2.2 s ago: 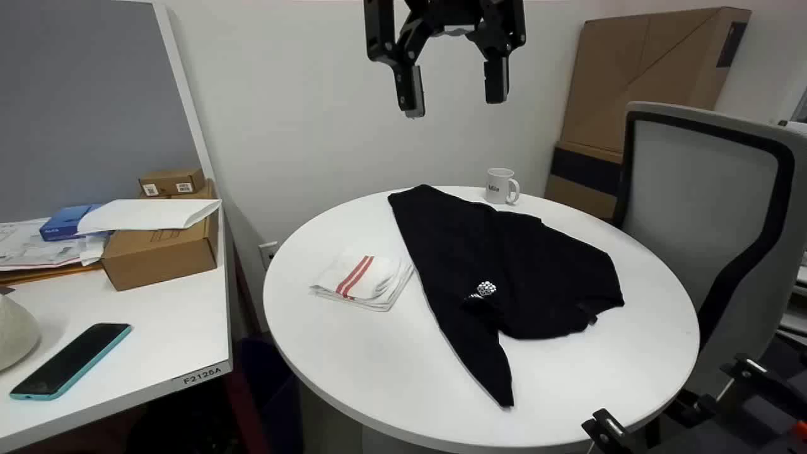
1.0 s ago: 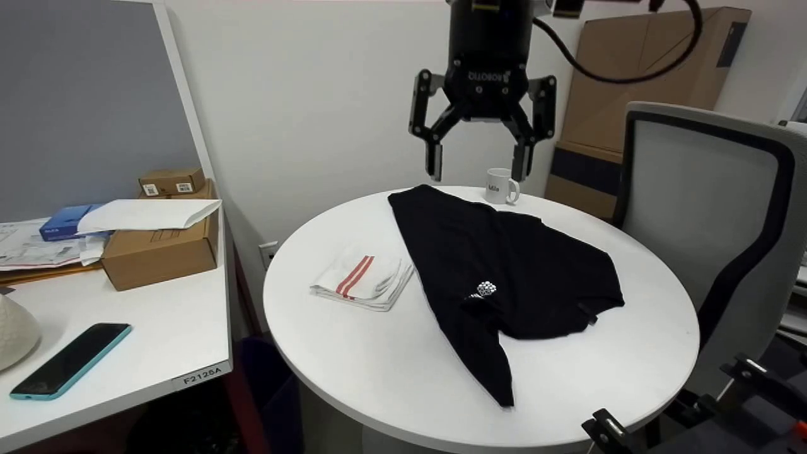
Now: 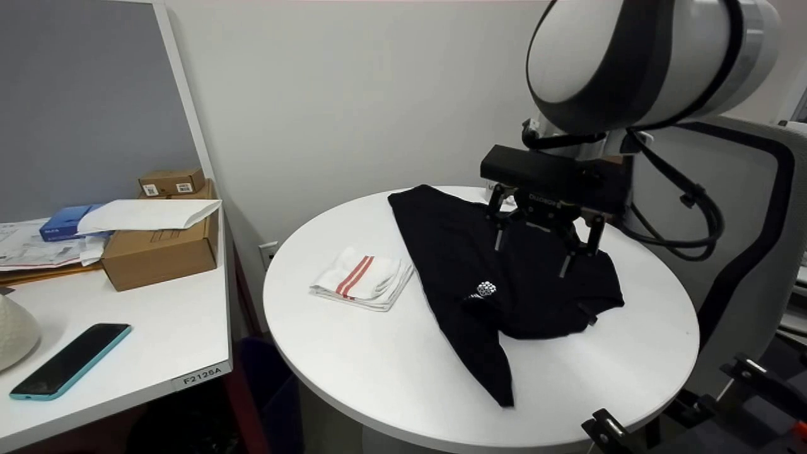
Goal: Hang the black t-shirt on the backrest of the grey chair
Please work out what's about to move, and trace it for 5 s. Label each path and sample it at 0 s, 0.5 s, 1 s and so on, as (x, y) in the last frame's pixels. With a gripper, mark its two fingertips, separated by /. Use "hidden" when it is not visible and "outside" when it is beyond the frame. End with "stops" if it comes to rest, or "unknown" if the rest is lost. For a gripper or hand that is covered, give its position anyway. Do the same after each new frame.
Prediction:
black t-shirt: (502, 275) (502, 275) (502, 275) (502, 275) (502, 275) (500, 275) (488, 270) (486, 261) (500, 239) (556, 186) (607, 146)
gripper: (558, 272)/(500, 249) (596, 297)/(548, 265) (619, 326)/(574, 291) (625, 336)/(583, 301) (594, 332)/(560, 301) (569, 315)/(554, 302) (537, 276)/(535, 275) (505, 202)/(503, 201) (534, 92)/(531, 91) outside outside

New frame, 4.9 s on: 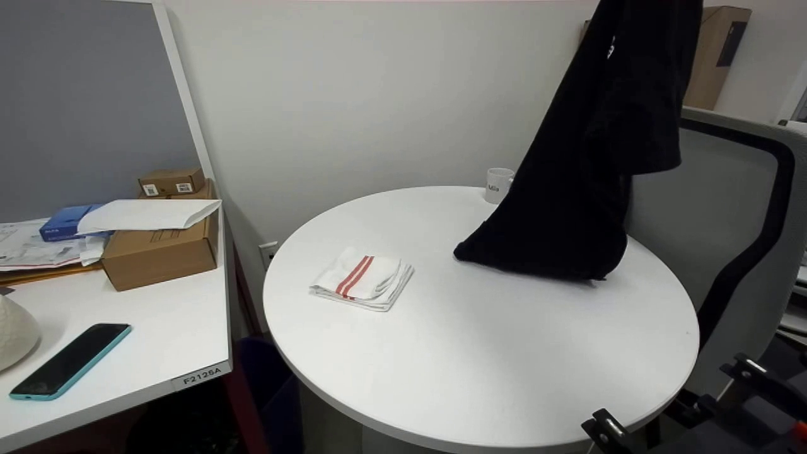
black t-shirt: (598, 146) (634, 145) (670, 144) (694, 146) (694, 148) (695, 153) (687, 163) (679, 173) stops
gripper: outside outside outside outside outside outside outside outside (761, 21)/(714, 20) (614, 48)/(576, 45) (540, 67)/(503, 64)

